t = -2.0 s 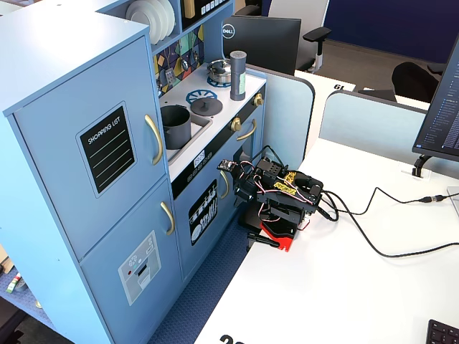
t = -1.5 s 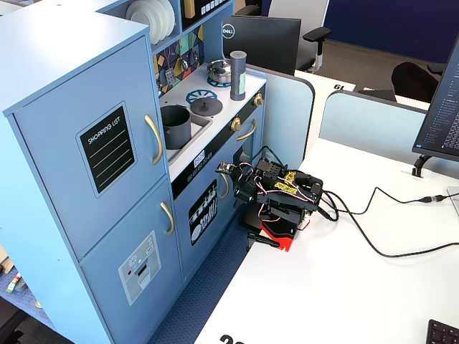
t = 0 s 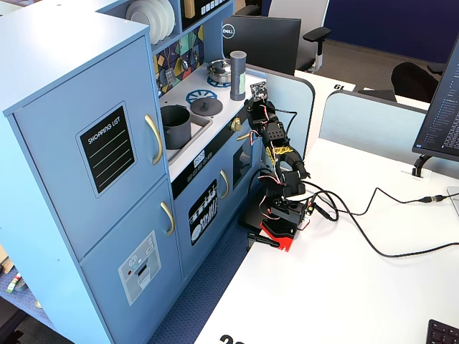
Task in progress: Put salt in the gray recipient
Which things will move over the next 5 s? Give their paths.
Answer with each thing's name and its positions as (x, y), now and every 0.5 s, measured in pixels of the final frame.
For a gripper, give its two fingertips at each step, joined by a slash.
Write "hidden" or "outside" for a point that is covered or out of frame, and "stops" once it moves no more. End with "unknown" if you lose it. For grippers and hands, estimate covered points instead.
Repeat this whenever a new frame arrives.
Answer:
gray cylindrical salt shaker: (238, 76) (238, 76) (238, 76) (238, 76) (238, 76) (238, 76) (238, 76) (234, 73) (220, 69) (196, 71) (175, 77)
black robot gripper: (245, 101)/(252, 101) (239, 87)/(253, 87) (228, 83)/(253, 80) (224, 80)/(250, 77) (223, 77)/(247, 73) (221, 75)/(246, 72) (220, 73)/(244, 71) (222, 70)/(242, 70) (210, 65)/(229, 68) (185, 63)/(203, 73) (164, 65)/(180, 81)

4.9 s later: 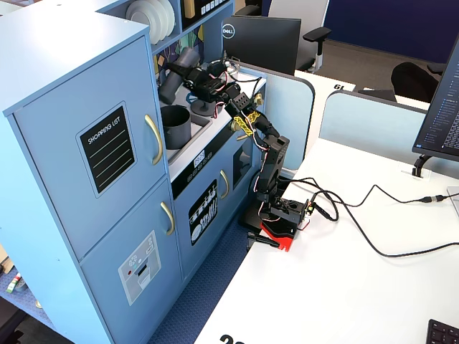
gray cylindrical salt shaker: (178, 76) (166, 82) (164, 85) (166, 91) (161, 87) (160, 92) (156, 90) (158, 95) (157, 93) (176, 79) (196, 65)
black robot gripper: (166, 64)/(183, 79) (157, 67)/(167, 89) (164, 73)/(159, 96) (170, 85)/(159, 101) (162, 76)/(156, 98) (162, 83)/(154, 102) (156, 80)/(151, 101) (160, 85)/(153, 105) (158, 83)/(152, 103) (172, 69)/(176, 87) (186, 56)/(201, 70)

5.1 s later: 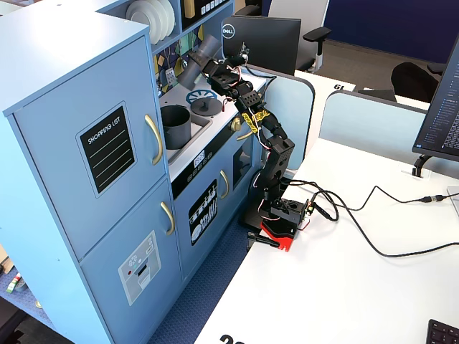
gray cylindrical salt shaker: (199, 62) (226, 62) (235, 72) (236, 75) stops
black robot gripper: (189, 53)/(206, 67) (214, 57)/(235, 61) (223, 69)/(242, 67) (224, 72)/(244, 70) (224, 73)/(244, 72) (221, 74)/(245, 72) (220, 94)/(241, 94) (222, 128)/(236, 129) (224, 162)/(230, 164) (229, 185)/(232, 187) (234, 205)/(236, 206)

